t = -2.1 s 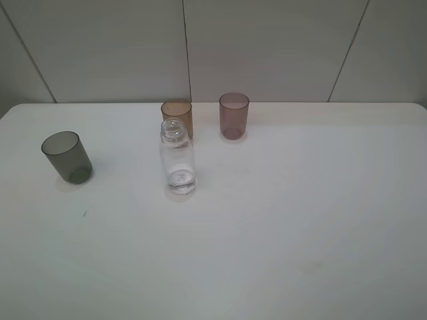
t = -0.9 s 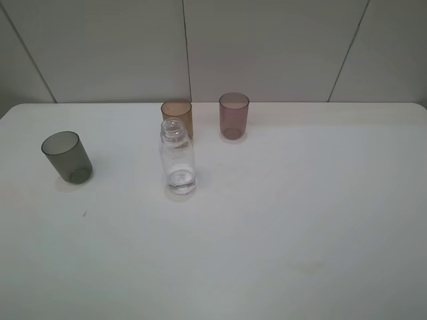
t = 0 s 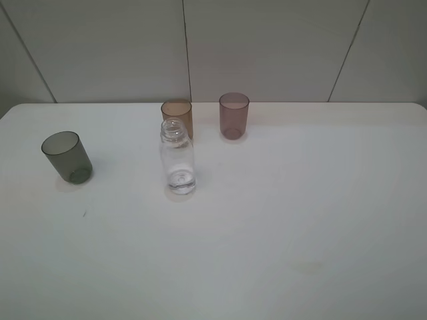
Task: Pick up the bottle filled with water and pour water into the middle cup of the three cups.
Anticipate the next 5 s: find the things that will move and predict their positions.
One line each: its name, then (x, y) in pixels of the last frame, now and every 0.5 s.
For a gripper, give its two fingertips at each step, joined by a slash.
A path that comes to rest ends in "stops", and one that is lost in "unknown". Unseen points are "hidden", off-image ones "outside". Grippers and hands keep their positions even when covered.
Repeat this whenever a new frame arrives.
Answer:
black robot gripper: outside outside outside (118, 143)/(74, 128) (159, 174)/(121, 155) (175, 166)/(137, 148) (171, 159)/(133, 142) (175, 157)/(137, 141) (186, 157)/(149, 141) (196, 161)/(159, 144) (203, 165)/(167, 147)

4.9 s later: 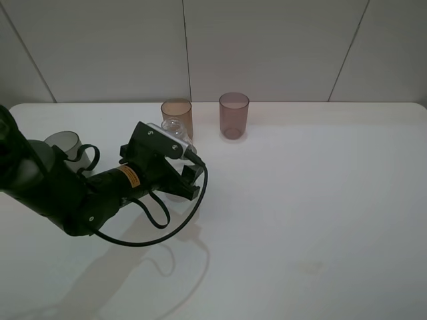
clear plastic bottle: (178, 157) (181, 158) (184, 159) (184, 157) (179, 138) (159, 103) (128, 79) (121, 79) (119, 84) (117, 89) (116, 92)
black robot gripper: (203, 165)/(166, 147) (202, 166)/(171, 150) (202, 165)/(175, 152) (202, 164)/(175, 151) (200, 148)/(171, 134) (180, 117)/(152, 101) (145, 94)/(121, 73) (134, 94)/(116, 70) (128, 99)/(116, 73) (122, 103)/(116, 76) (124, 106)/(120, 78)

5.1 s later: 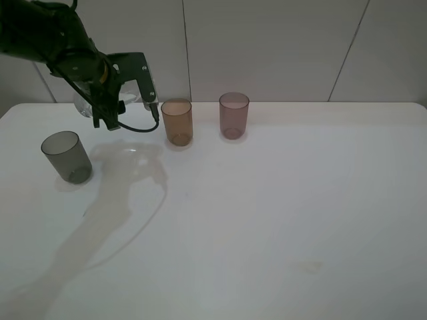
clear plastic bottle: (115, 93) (121, 91) (119, 89) (120, 88) (120, 87) (120, 85) (120, 83) (122, 83) stops
black robot gripper: (124, 106)/(121, 79) (129, 106)/(127, 77) (127, 104)/(127, 75) (126, 104)/(129, 75) (125, 103)/(130, 75) (124, 102)/(130, 73) (124, 100)/(131, 71) (126, 99)/(134, 71) stops

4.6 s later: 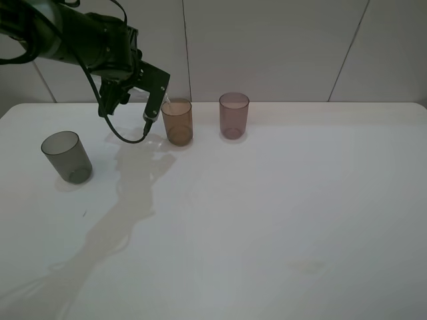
clear plastic bottle: (124, 81) (123, 79) (123, 77) (124, 76) (127, 75) (128, 72) (131, 68) (135, 65) (137, 63) (139, 63) (138, 52)
black robot gripper: (129, 98)/(137, 69) (125, 96)/(136, 68) (122, 95)/(135, 67) (123, 94)/(137, 67) (125, 92)/(141, 66) (126, 90)/(142, 63) (128, 86)/(145, 61) (131, 83)/(150, 58) (132, 80)/(152, 57) (133, 79)/(154, 57) (136, 69)/(150, 44)

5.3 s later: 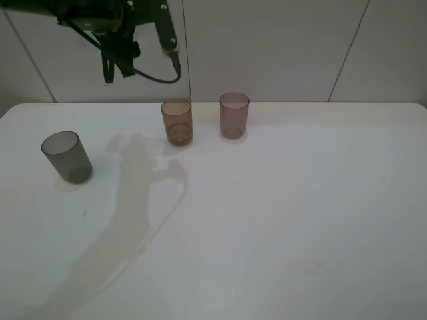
clear plastic bottle: (133, 31) (166, 49) (213, 90) (223, 130) (223, 157) (223, 160) (220, 160) stops
black robot gripper: (139, 50)/(138, 19) (186, 62)/(159, 43) (232, 102)/(201, 89) (246, 146)/(217, 130) (243, 171)/(216, 153) (245, 174)/(214, 154) (253, 157)/(212, 136) (249, 96)/(204, 72) (130, 60)/(70, 43) outside outside

